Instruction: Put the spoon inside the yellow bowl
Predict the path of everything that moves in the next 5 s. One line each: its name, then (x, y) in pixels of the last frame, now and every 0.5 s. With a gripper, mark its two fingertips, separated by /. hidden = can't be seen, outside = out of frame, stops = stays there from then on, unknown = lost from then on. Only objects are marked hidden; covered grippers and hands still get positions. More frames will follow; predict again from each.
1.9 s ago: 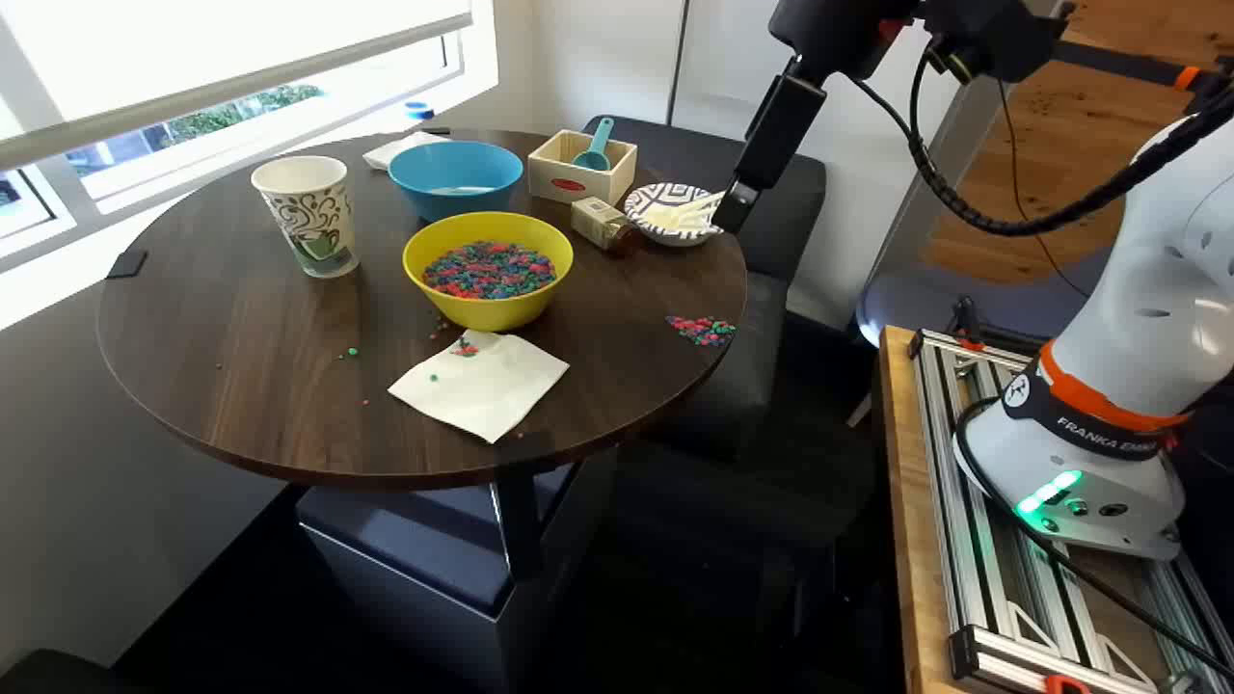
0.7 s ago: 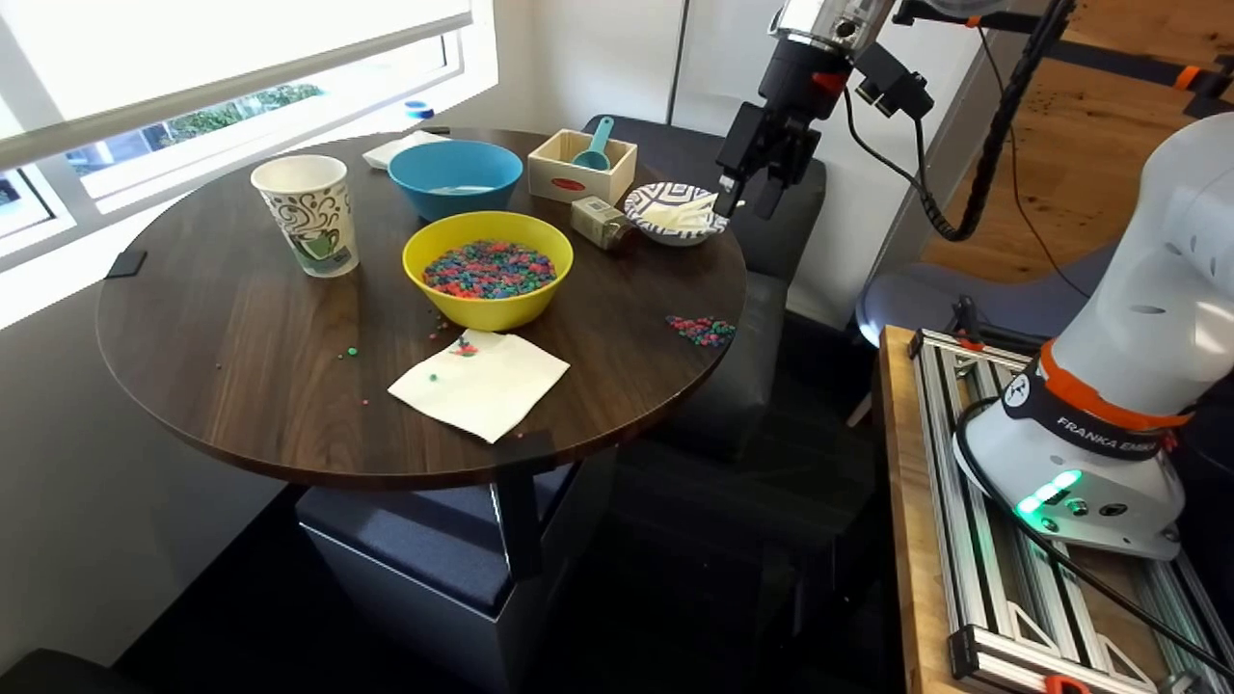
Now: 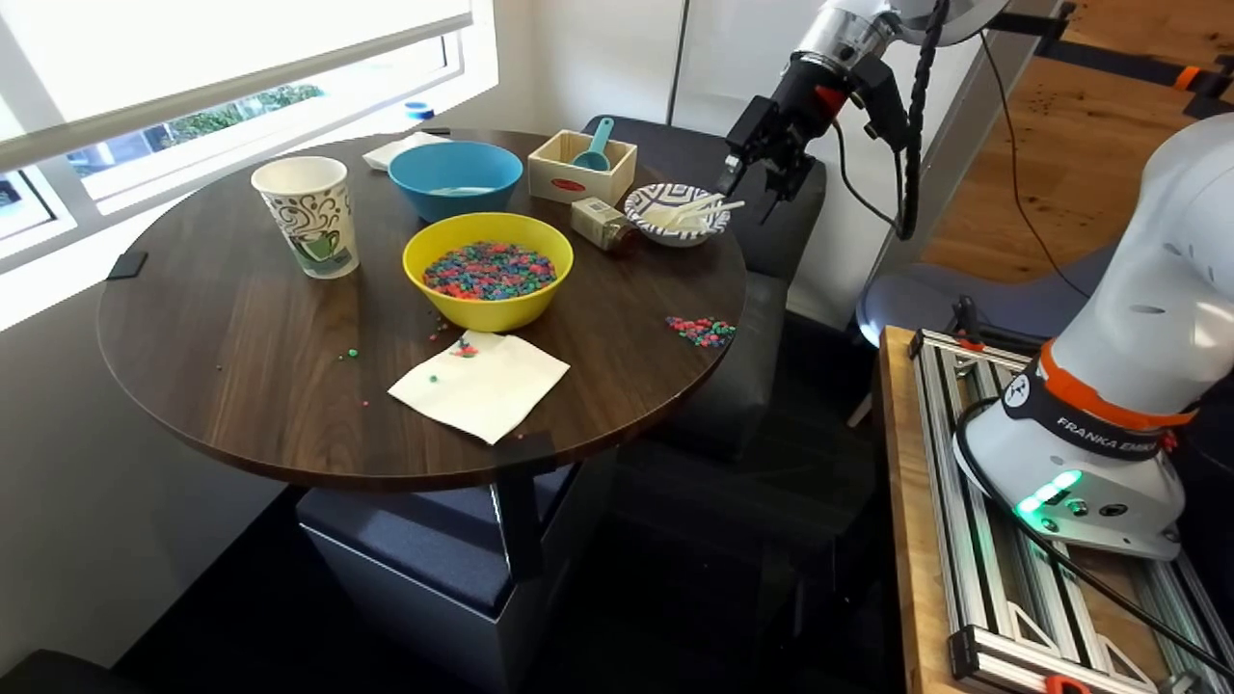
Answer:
gripper: (754, 223)/(725, 198) (754, 221)/(724, 194) (781, 201)/(764, 162) (779, 208)/(762, 169) (764, 214)/(738, 172) (751, 222)/(726, 191) (734, 216)/(717, 193) (725, 210)/(718, 200) (720, 203)/(720, 202) (728, 207)/(713, 185) (732, 200)/(706, 154)

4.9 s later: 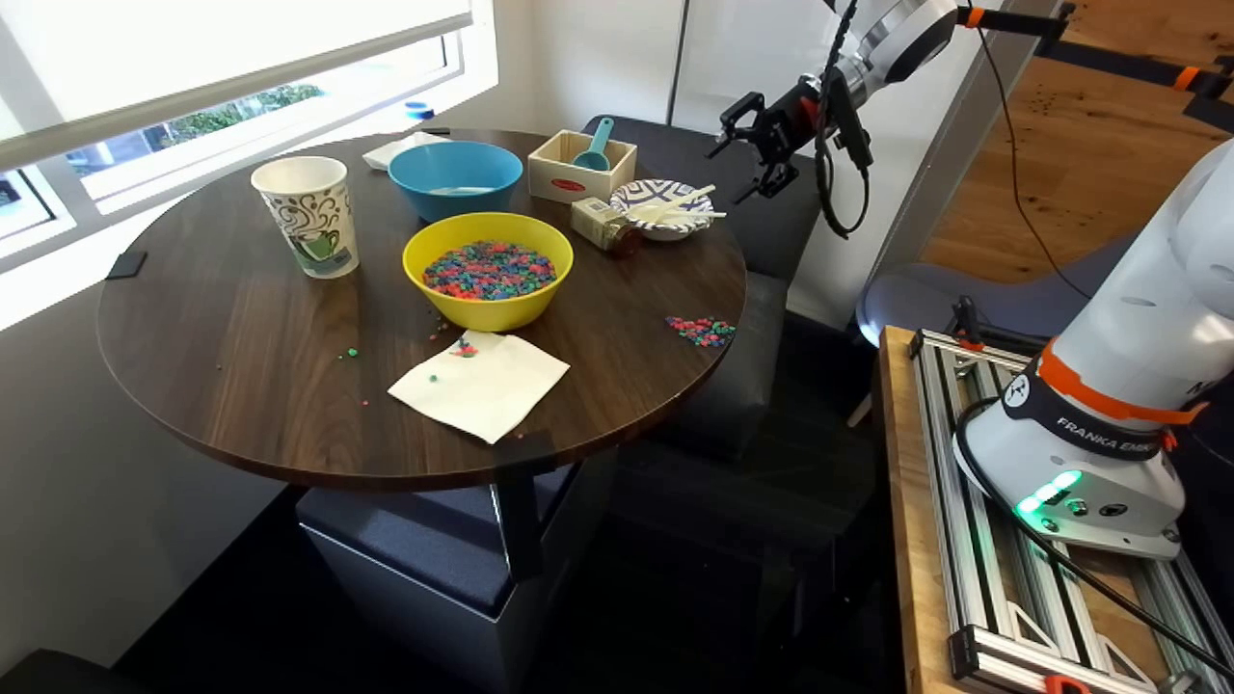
gripper: (733, 202)/(708, 162) (730, 198)/(703, 152) (723, 196)/(699, 149) (707, 190)/(687, 143) (701, 199)/(680, 156) (713, 191)/(696, 146) (732, 196)/(718, 150) (720, 195)/(702, 148) (709, 196)/(688, 150) (702, 193)/(681, 146) (691, 191)/(676, 163)

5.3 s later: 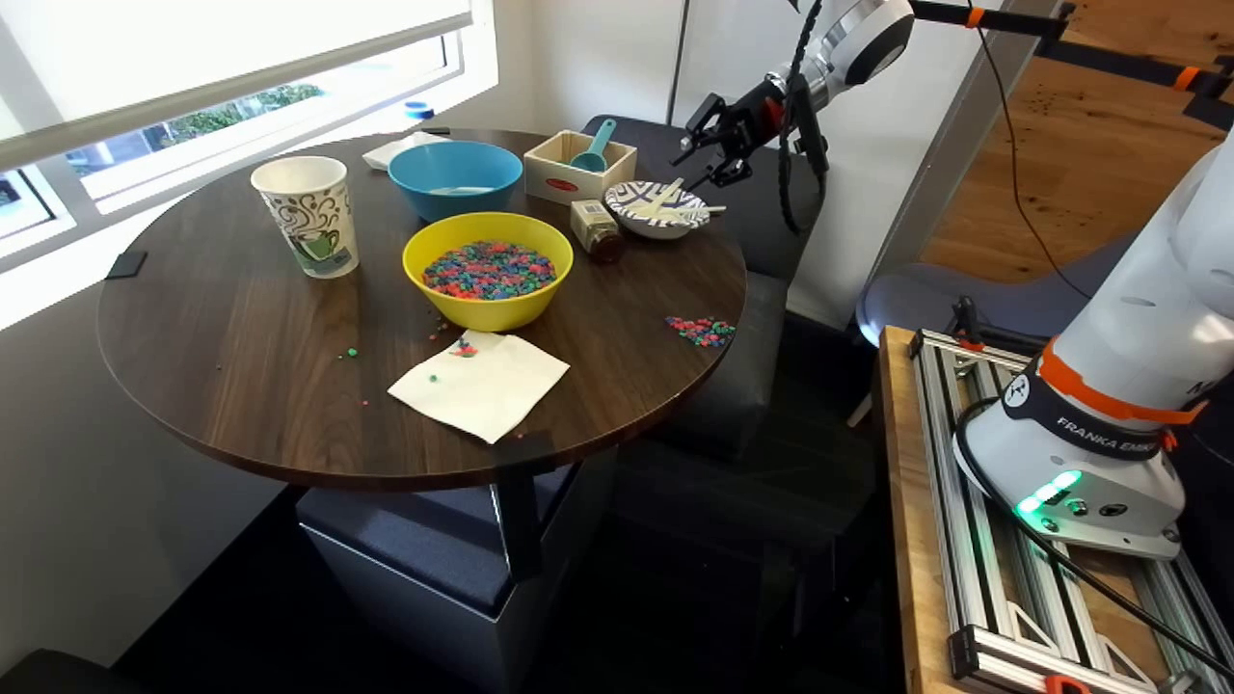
white plastic spoon: (656, 202) (657, 202) (657, 202) (656, 202) (652, 202) (652, 203) (649, 206) (646, 198) (673, 125) (680, 98) (632, 42)
gripper: (685, 191)/(673, 167) (689, 194)/(668, 157) (697, 180)/(676, 140) (687, 183)/(669, 146) (681, 189)/(662, 156) (672, 188)/(657, 163) (661, 188)/(656, 180) (656, 172)/(655, 169) (687, 99)/(687, 96) (691, 70)/(690, 67) outside

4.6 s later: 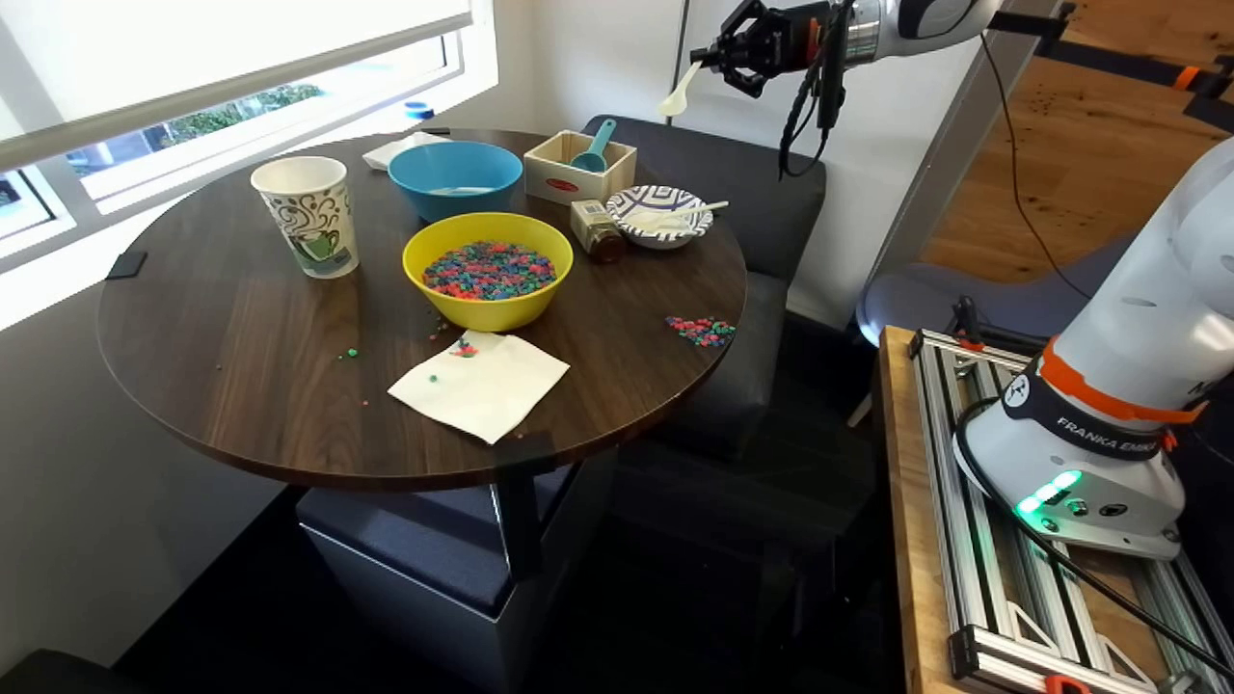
white plastic spoon: (679, 93) (621, 29) (593, 0) (577, 26) (558, 59) (542, 105) (527, 167) (508, 168) (488, 179) (479, 198) (469, 216)
gripper: (689, 64)/(688, 61) outside outside outside outside (543, 23)/(542, 21) (514, 110)/(513, 109) (504, 94)/(502, 93) (484, 110)/(481, 110) (479, 131)/(477, 131) (444, 184)/(442, 184)

